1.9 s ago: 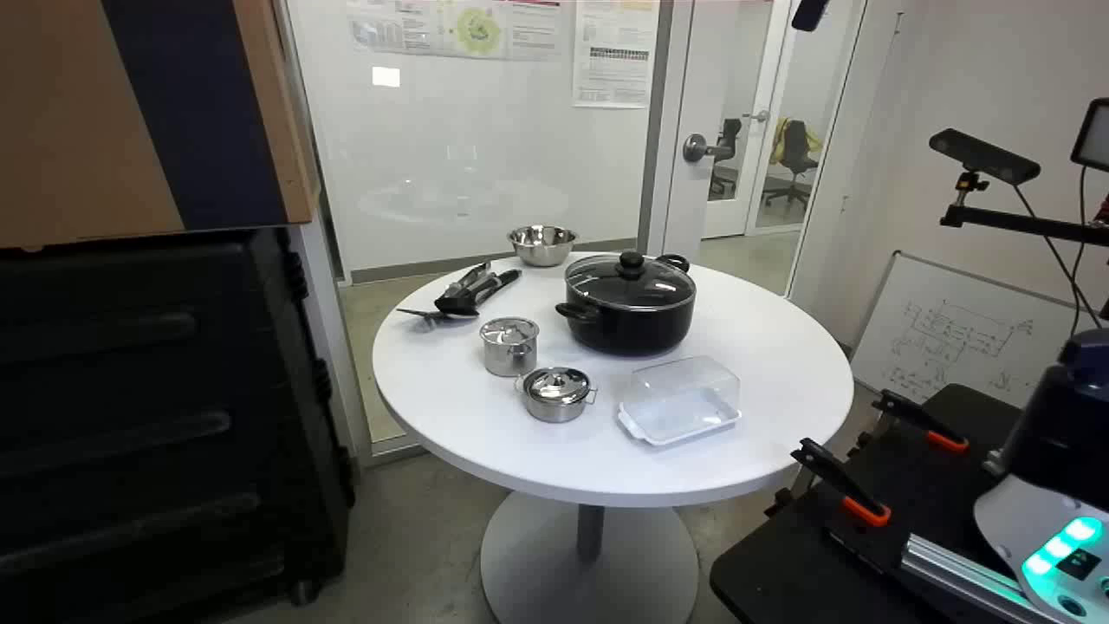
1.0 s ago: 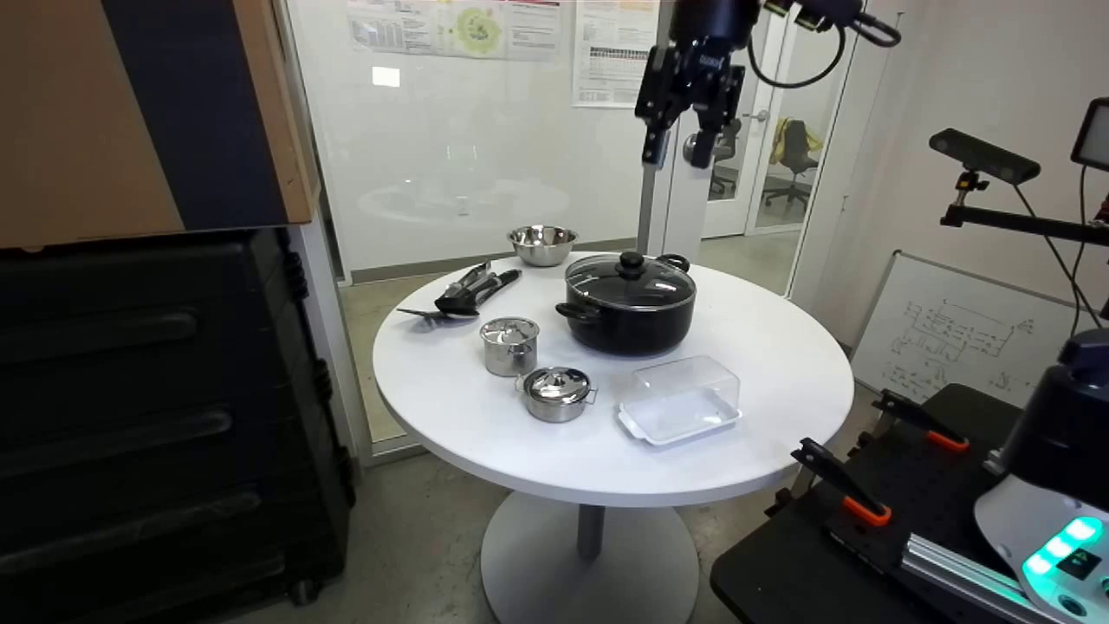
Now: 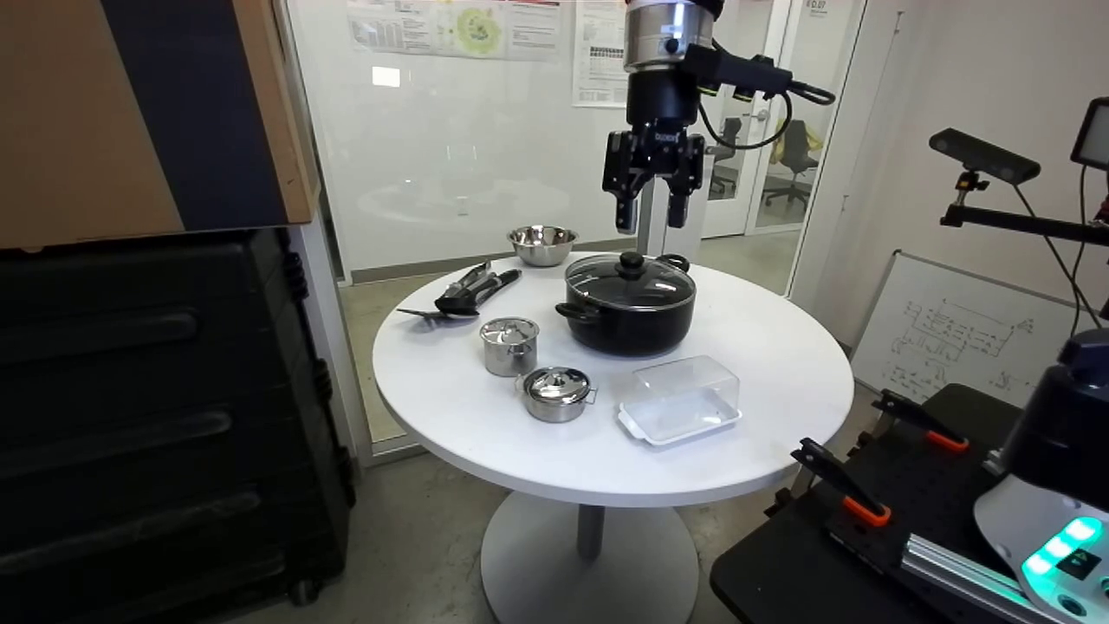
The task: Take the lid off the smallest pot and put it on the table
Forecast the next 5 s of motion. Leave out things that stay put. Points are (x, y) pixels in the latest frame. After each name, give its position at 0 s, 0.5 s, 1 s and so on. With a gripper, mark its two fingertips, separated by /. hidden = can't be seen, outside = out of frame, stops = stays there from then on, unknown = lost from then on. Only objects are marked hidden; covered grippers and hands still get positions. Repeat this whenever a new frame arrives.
gripper: (673, 226)/(627, 233) (647, 279)/(602, 295) (618, 330)/(576, 356) (589, 347)/(547, 373) (566, 358)/(526, 383) (563, 359)/(522, 384) (568, 365)/(524, 389) (558, 373)/(533, 386) (546, 377)/(545, 377) (560, 372)/(537, 383) (579, 357)/(534, 380)

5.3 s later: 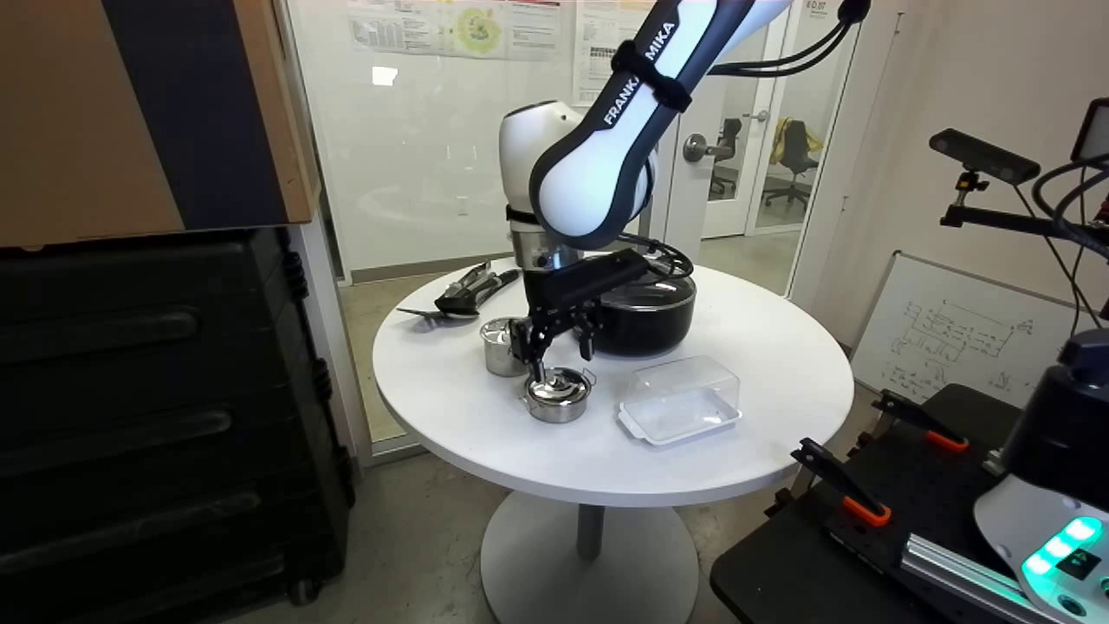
small steel lid: (558, 385) (558, 385) (558, 385) (556, 386) (553, 387) (551, 386) (542, 357) (608, 315) (705, 288) (729, 306) (752, 324)
gripper: (584, 358)/(541, 381) (592, 366)/(551, 387) (591, 367)/(554, 385) (584, 367)/(547, 385) (567, 375)/(545, 386) (557, 376)/(548, 380) (548, 344)/(538, 348) (611, 302)/(601, 305) (706, 276)/(696, 278) (772, 290)/(761, 291) (762, 316)/(751, 316)

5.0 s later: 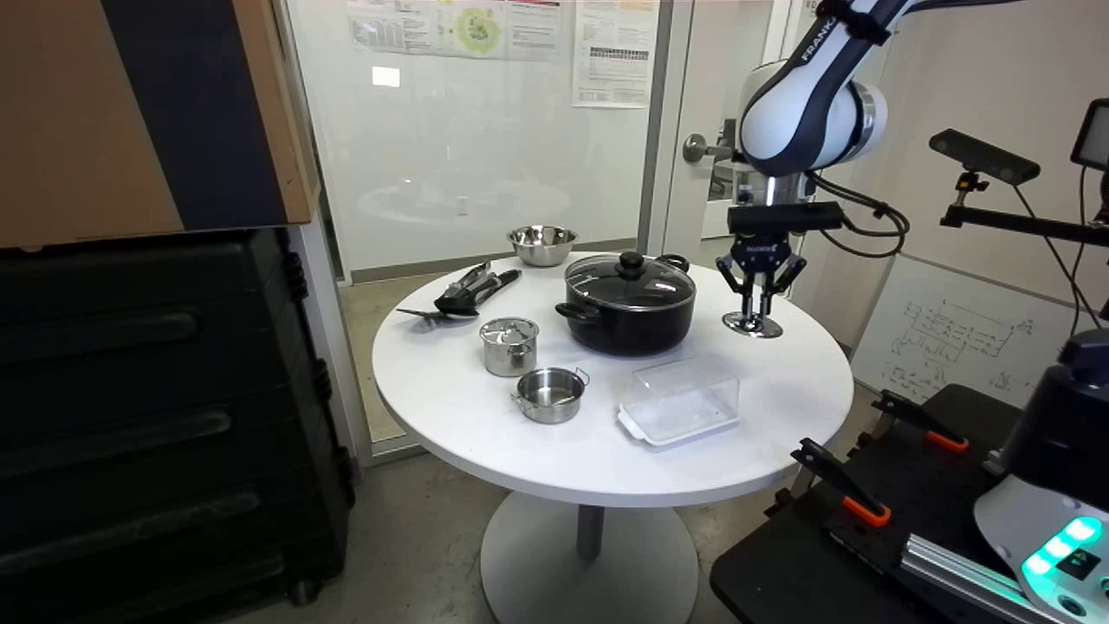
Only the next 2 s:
small steel lid: (752, 324) (716, 344) (709, 366) stops
gripper: (762, 316)/(751, 316) (716, 334)/(706, 335) (715, 356)/(705, 357) (720, 360)/(693, 363) (702, 330)/(650, 338)

